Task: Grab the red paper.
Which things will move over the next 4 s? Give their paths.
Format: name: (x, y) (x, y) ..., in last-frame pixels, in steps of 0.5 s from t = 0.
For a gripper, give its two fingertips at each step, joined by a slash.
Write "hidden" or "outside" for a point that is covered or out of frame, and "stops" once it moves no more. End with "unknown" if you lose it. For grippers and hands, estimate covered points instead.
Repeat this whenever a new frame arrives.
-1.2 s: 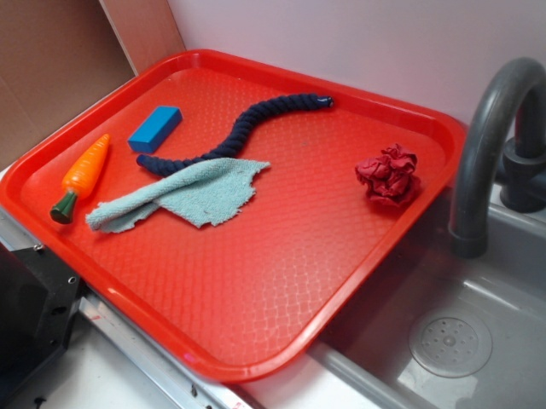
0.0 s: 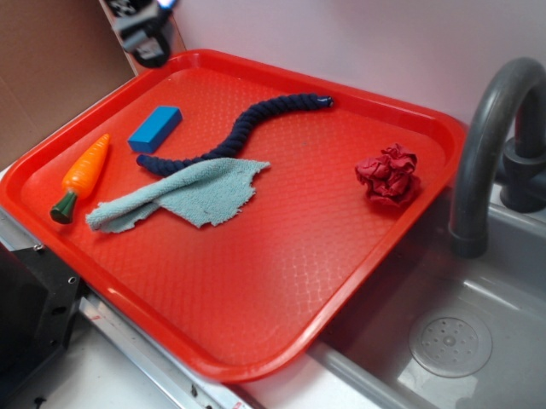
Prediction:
crumpled red paper: (388, 176) (388, 176) (388, 176) (388, 176) (388, 176) (392, 175) (389, 171) (309, 93) (235, 18)
robot's right gripper: (184, 13)/(178, 55) (292, 52)/(260, 95) (348, 88)/(310, 128) (381, 126)/(341, 162) (405, 146)/(358, 182) (408, 172)/(362, 205) (406, 175)/(374, 200) (312, 69)/(300, 96) (179, 11)/(191, 33)

